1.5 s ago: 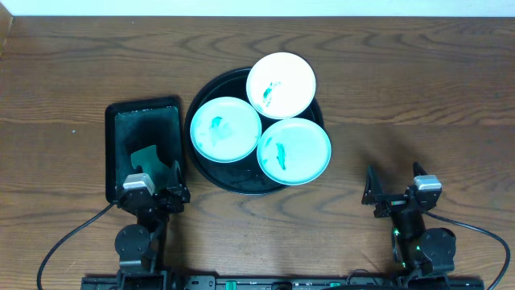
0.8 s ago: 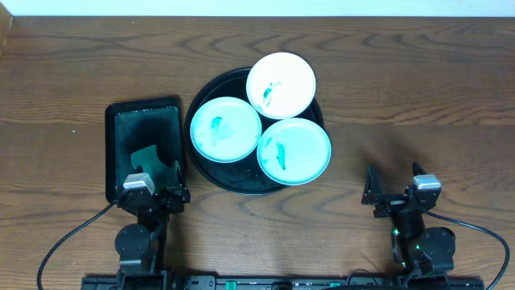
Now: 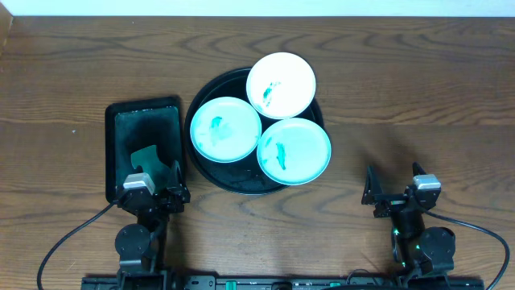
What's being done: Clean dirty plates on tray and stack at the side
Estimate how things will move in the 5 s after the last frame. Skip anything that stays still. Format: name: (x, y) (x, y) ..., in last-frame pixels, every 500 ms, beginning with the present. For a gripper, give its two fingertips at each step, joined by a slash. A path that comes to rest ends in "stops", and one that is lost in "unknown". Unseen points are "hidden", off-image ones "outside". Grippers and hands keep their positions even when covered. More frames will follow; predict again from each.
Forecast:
robot's left gripper: (143, 167)/(176, 164) (143, 167)/(176, 164) (145, 166)/(179, 164) (152, 149)/(186, 148) (152, 119)/(186, 115) (149, 119)/(184, 115) stops
robot's right gripper: (370, 166)/(412, 164) (369, 166)/(411, 164) (356, 172)/(390, 165) (343, 176)/(377, 162) (319, 158)/(355, 150) (271, 171)/(304, 153) (248, 150)/(279, 130) (280, 121)/(308, 114) (284, 112)/(308, 108) (253, 129)/(273, 124) (248, 125)/(268, 120)

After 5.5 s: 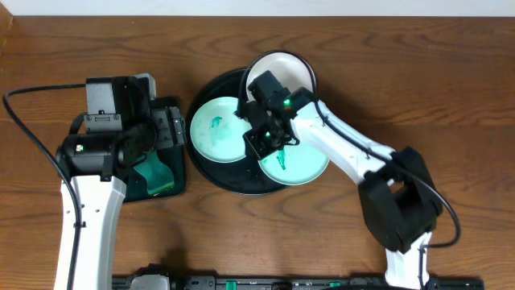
white plate: (281, 85) (281, 85) (278, 85) (262, 81) (250, 85) (239, 91) (234, 99) (235, 106) stops
mint green plate: (225, 130) (225, 130) (225, 131) (224, 139) (229, 149) (236, 159) (244, 168) (253, 174) (257, 176) stops
mint green plate: (294, 151) (294, 151) (294, 149) (296, 138) (298, 132) (298, 126) (303, 121) (311, 116) stops
round black tray: (254, 131) (254, 131) (253, 131) (249, 132) (250, 136) (252, 141) (256, 147) (262, 151) stops
robot's right gripper: (248, 154)/(254, 151) (252, 170)/(252, 170) (255, 183)/(255, 183) (270, 182)/(270, 182) (282, 178)/(282, 178) (299, 176)/(299, 176) (313, 174)/(313, 174) (327, 172)/(327, 172) (317, 176)/(324, 176) (292, 154)/(313, 149) (281, 167)/(295, 164)

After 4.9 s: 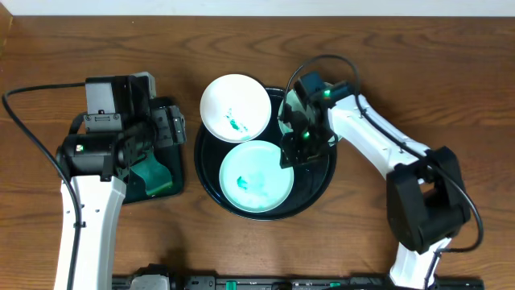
white plate: (236, 108) (236, 108) (237, 107) (245, 102) stops
mint green plate: (257, 176) (257, 176) (254, 176) (247, 172) stops
mint green plate: (314, 114) (314, 114) (315, 115) (322, 124) (324, 127) stops
green sponge: (150, 171) (150, 171) (150, 171) (150, 171) (150, 171) (150, 171) (150, 171) (151, 170) (153, 167) (156, 152) (170, 147)
robot's left gripper: (149, 120)/(184, 117) (149, 120)/(184, 116) (147, 122)/(186, 118) (160, 124)/(174, 122) (142, 141)/(158, 136) (149, 163)/(163, 159) (141, 168)/(157, 161) (141, 170)/(166, 160) (152, 162)/(153, 161) (155, 148)/(157, 148) (161, 143)/(162, 142)
robot's right gripper: (282, 166)/(296, 162) (278, 170)/(292, 166) (280, 167)/(285, 166) (276, 167)/(276, 167) (277, 167)/(277, 167) (277, 168)/(277, 168) (278, 169)/(278, 169) stops

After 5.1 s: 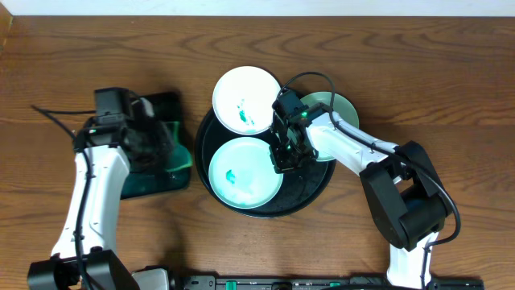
green sponge: (174, 147) (214, 159) (237, 166) (239, 168) (233, 168) (241, 168) (260, 172) (237, 162) (213, 153) (156, 153) (142, 154)
robot's left gripper: (171, 142)/(173, 141) (227, 155)/(228, 154) (234, 164)/(235, 163) (258, 173)/(259, 173) (229, 167)/(231, 166) (245, 168)/(246, 168) (261, 169)/(262, 169) (237, 162)/(239, 161) (218, 155)/(219, 154) (149, 144)/(150, 143) (136, 147)/(138, 146)
robot's right gripper: (280, 172)/(280, 172) (280, 172)/(280, 172) (280, 172)/(280, 172) (280, 172)/(280, 172) (280, 173)/(280, 173) (281, 174)/(281, 174) (281, 174)/(281, 174) (281, 174)/(281, 174) (281, 174)/(281, 174) (279, 168)/(279, 168) (279, 159)/(279, 159)

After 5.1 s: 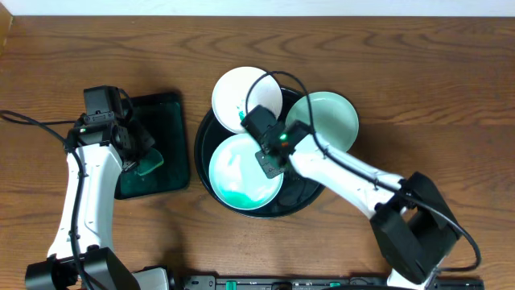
mint green plate: (246, 172) (252, 162) (267, 141) (282, 127) (291, 122) (288, 125) (281, 131) (289, 110) (380, 82) (428, 98) (424, 110)
green sponge: (142, 154) (144, 153) (149, 152) (153, 153) stops
robot's left gripper: (137, 146)/(138, 145) (137, 146)/(138, 145) (143, 143)/(145, 142) (147, 146)/(149, 145) stops
robot's right gripper: (279, 158)/(279, 158) (281, 145)/(281, 145) (292, 124)/(292, 124) (305, 105)/(305, 105) (303, 107)/(303, 107) (300, 109)/(300, 109) (289, 126)/(289, 126) (313, 110)/(313, 110) (429, 90)/(429, 90) (464, 122)/(464, 122) (442, 133)/(447, 140)

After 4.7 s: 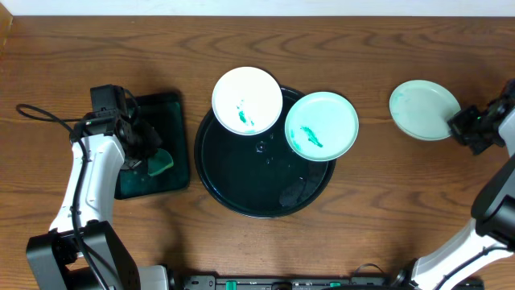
mint green plate: (322, 126) (322, 126) (322, 126) (322, 126) (313, 124) (310, 123) (298, 136) (283, 153) (274, 165) (274, 168) (275, 170)
green sponge: (153, 155) (153, 155) (153, 155) (153, 155) (153, 155) (153, 155) (184, 157) (223, 159) (252, 163) (265, 170) (279, 177)
robot's left gripper: (148, 148)/(149, 147) (148, 148)/(149, 147) (148, 148)/(149, 147) (148, 149)/(150, 148) (148, 149)/(150, 148) (148, 149)/(150, 148) (163, 142)/(164, 142) (212, 144)/(213, 144) (256, 163)/(257, 163) (257, 165)/(258, 165) (291, 178)/(292, 178)
robot's right gripper: (452, 132)/(452, 132) (444, 105)/(460, 121) (374, 88)/(409, 90) (332, 109)/(358, 108) (341, 118)/(341, 118) (345, 113)/(345, 113) (308, 138)/(308, 138) (303, 146)/(303, 146) (305, 151)/(305, 151) (305, 156)/(305, 156) (305, 157)/(305, 157)

